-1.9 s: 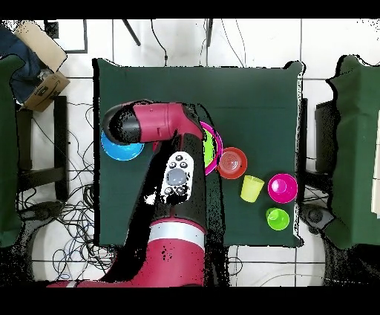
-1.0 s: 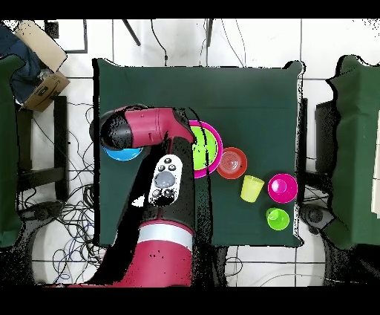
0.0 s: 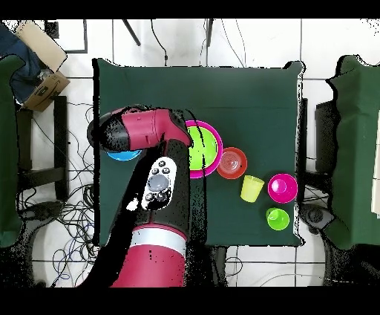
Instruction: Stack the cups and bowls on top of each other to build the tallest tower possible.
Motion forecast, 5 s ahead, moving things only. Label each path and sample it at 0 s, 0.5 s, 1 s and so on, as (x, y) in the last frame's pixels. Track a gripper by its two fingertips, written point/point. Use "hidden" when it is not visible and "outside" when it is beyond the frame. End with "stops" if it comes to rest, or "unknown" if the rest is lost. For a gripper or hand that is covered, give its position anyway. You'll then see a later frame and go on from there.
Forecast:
gripper: (147, 107)/(159, 107) (146, 102)/(159, 102) (148, 107)/(160, 107) (149, 117)/(160, 117) (146, 121)/(157, 121) (148, 133)/(159, 133) (147, 131)/(158, 131) (139, 126)/(151, 126) (135, 123)/(146, 122) (151, 136)/(162, 136) (160, 147)/(170, 147)

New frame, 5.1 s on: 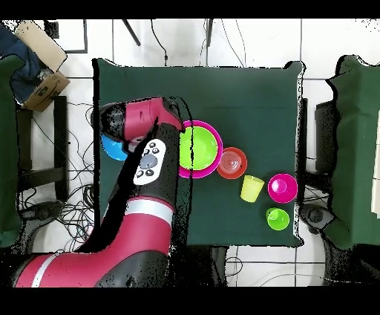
gripper: (159, 147)/(169, 147) (148, 139)/(159, 138) (145, 131)/(156, 129) (145, 121)/(157, 121) (148, 112)/(161, 116) (135, 112)/(149, 117) (109, 115)/(123, 120) (109, 109)/(123, 113) (115, 112)/(128, 116) (119, 116)/(132, 119) (121, 115)/(134, 118)

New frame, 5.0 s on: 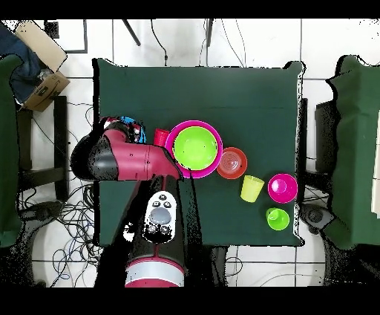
gripper: (121, 115)/(134, 118) (122, 115)/(135, 118) (124, 114)/(136, 118) (126, 112)/(138, 115) (131, 112)/(143, 115) (133, 116)/(146, 119) (135, 117)/(147, 120) (138, 117)/(150, 120) (142, 121)/(154, 124) (142, 147)/(152, 149) (136, 152)/(147, 154)

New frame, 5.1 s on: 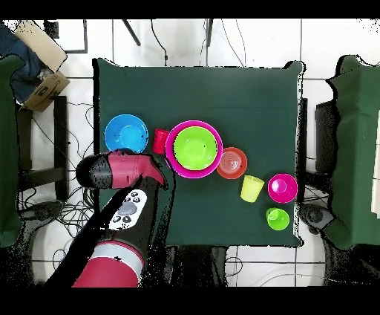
gripper: (136, 151)/(147, 153) (141, 147)/(152, 150) (148, 144)/(159, 147) (145, 132)/(156, 135) (138, 112)/(150, 115) (147, 112)/(159, 115) (157, 116)/(168, 119) (150, 127)/(161, 130) (143, 131)/(154, 133) (150, 131)/(160, 134) (152, 141)/(162, 144)

